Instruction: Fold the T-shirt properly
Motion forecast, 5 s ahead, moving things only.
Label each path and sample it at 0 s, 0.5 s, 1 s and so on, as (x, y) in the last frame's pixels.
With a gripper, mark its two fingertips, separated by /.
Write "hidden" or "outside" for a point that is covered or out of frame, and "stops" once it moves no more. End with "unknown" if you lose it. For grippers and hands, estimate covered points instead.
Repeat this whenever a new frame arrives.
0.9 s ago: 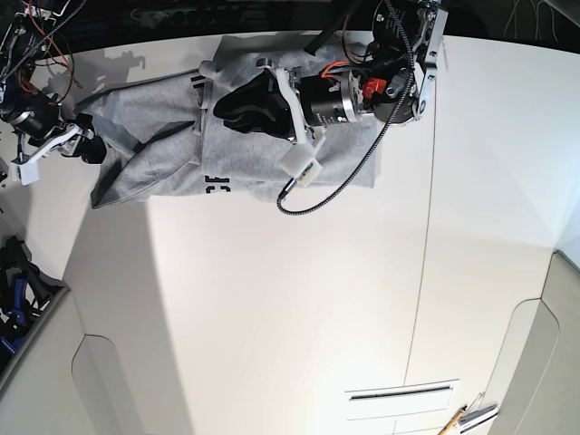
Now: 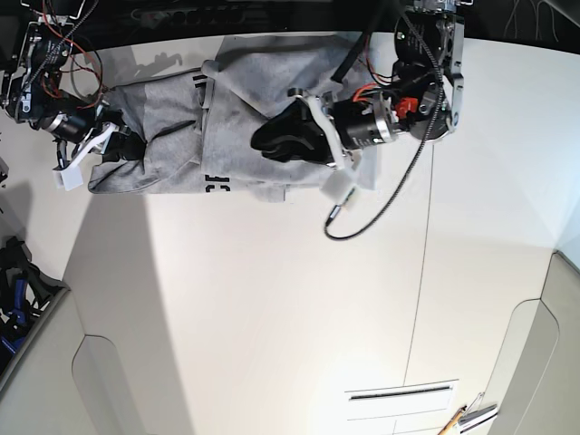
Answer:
grey T-shirt with black lettering: (251, 122) (256, 129) (304, 124) (317, 120) stops
robot's left gripper: (261, 149)/(249, 136) (424, 139)/(422, 138) (375, 108)/(374, 108) (370, 107)/(369, 106) (370, 107)/(369, 106) (370, 107)/(369, 106) (430, 134)/(429, 134) (365, 121)/(363, 119) (301, 113)/(299, 111) (343, 58)/(342, 56) (406, 122)/(404, 120)
robot's right gripper: (136, 156)/(134, 156) (142, 186)/(140, 186) (280, 169)/(278, 170) (347, 141)/(344, 143) (325, 158)/(322, 159) (387, 119)/(375, 130) (335, 181)/(334, 182) (271, 210)/(270, 210) (283, 184)/(283, 184) (286, 181)/(286, 181) (302, 207)/(302, 207)

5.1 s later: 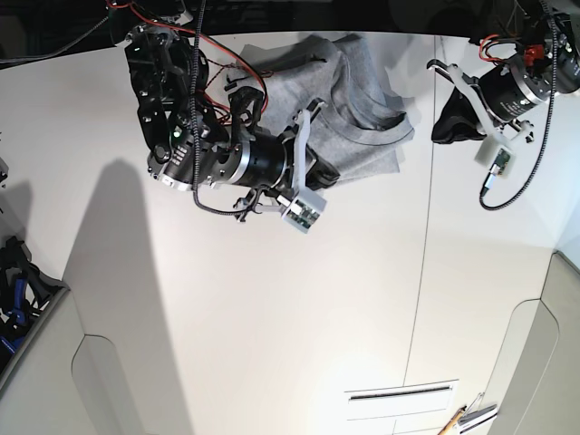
grey T-shirt with black lettering: (315, 119) (317, 119) (240, 154) (163, 190) (99, 182) (89, 177) (75, 159) stops
robot's left gripper: (425, 132)/(423, 130) (461, 152)/(459, 151) (451, 151)/(449, 150) (448, 151)/(446, 150) (444, 153)/(442, 152) (443, 153)/(441, 152) (443, 153)/(441, 152) (436, 146)/(434, 145) (482, 43)/(480, 42) outside outside
robot's right gripper: (321, 191)/(320, 191) (314, 130)/(314, 131) (272, 164)/(271, 164) (151, 192)/(151, 192) (83, 163)/(83, 163) (80, 159)/(80, 159) (40, 211)/(40, 211) (118, 205)/(118, 205) (131, 29)/(131, 30) outside outside

